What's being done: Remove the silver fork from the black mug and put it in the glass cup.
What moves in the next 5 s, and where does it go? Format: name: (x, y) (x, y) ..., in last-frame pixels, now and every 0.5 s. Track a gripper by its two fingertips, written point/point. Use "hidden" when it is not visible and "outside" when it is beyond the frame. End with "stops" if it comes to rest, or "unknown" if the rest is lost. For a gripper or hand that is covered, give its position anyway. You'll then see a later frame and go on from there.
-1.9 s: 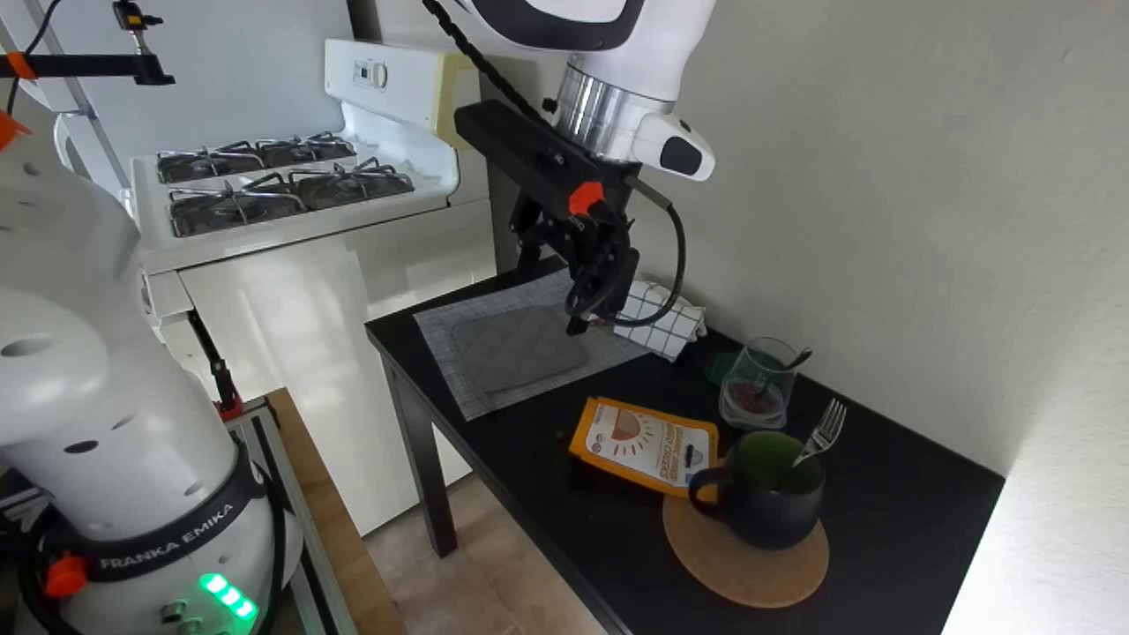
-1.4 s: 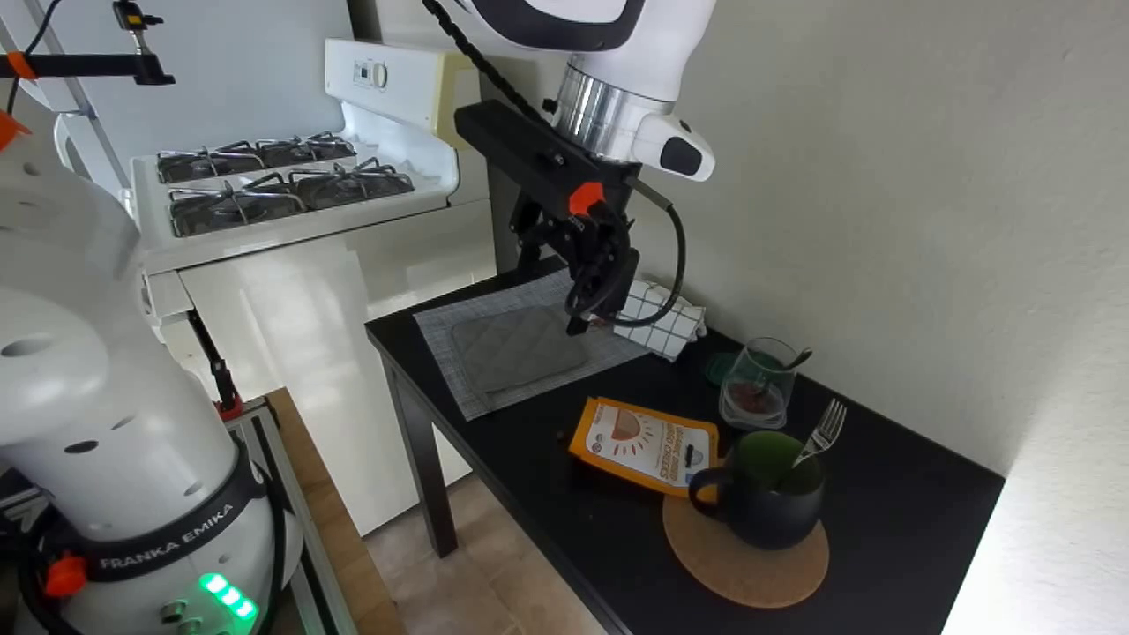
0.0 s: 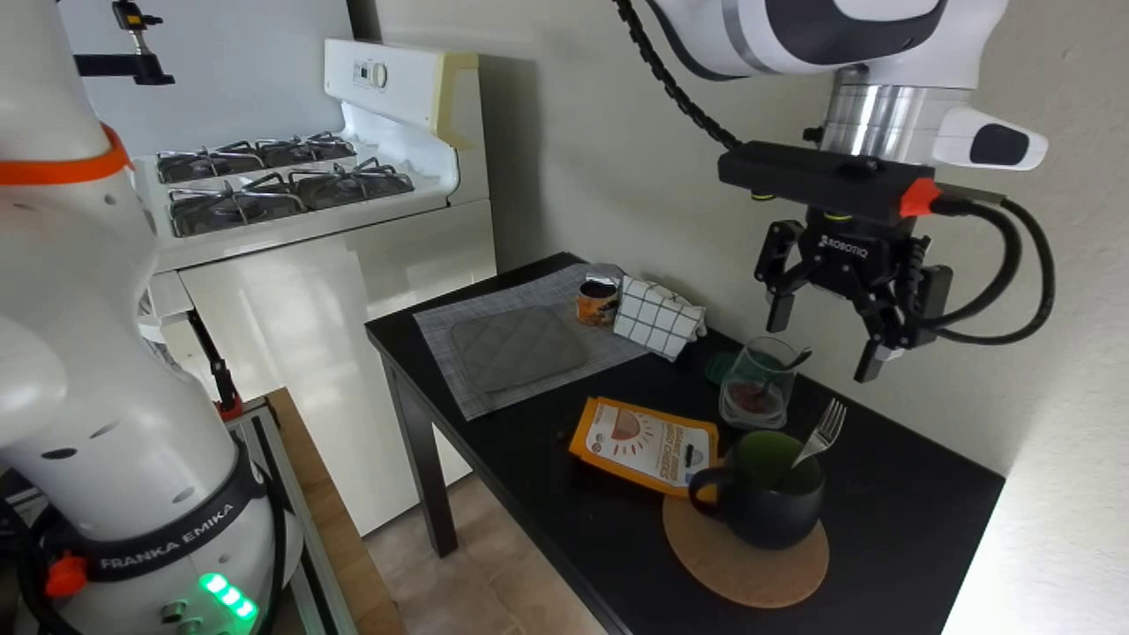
silver fork: (796, 460) (796, 460) (796, 460) (796, 460) (796, 460) (796, 460) (796, 461) (795, 463) (794, 443) (799, 363) (804, 289)
gripper: (864, 380)/(780, 335) (874, 374)/(783, 332) (892, 431)/(785, 392) (895, 421)/(792, 400) (882, 414)/(786, 399) (872, 402)/(796, 411) (855, 405)/(806, 417) (844, 430)/(835, 433) (845, 419)/(843, 420) (859, 344)/(856, 345) (842, 246)/(840, 247)

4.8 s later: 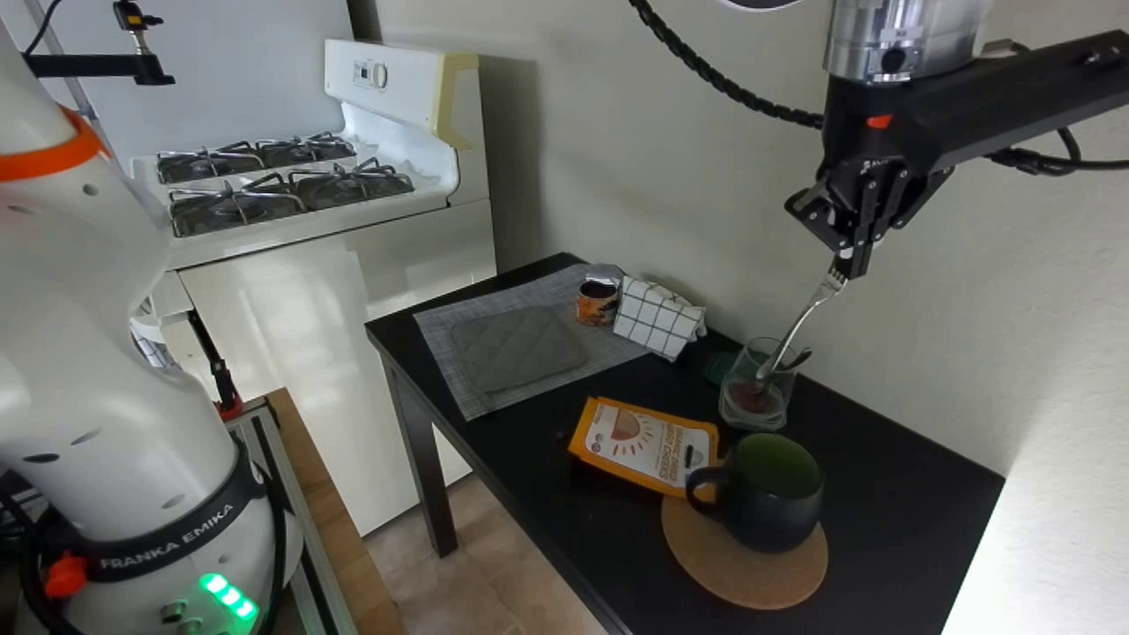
silver fork: (803, 316) (804, 270) (803, 302) (810, 316) (817, 285) (834, 282) (806, 307) (785, 323) (776, 351) (778, 365) (781, 370)
gripper: (852, 274)/(849, 275) (840, 232)/(837, 233) (833, 280)/(830, 281) (840, 293)/(837, 294) (845, 260)/(842, 261) (868, 247)/(865, 248) (842, 274)/(838, 274) (813, 298)/(810, 299) (806, 322)/(804, 322) (819, 336)/(816, 336) (836, 342)/(794, 344)

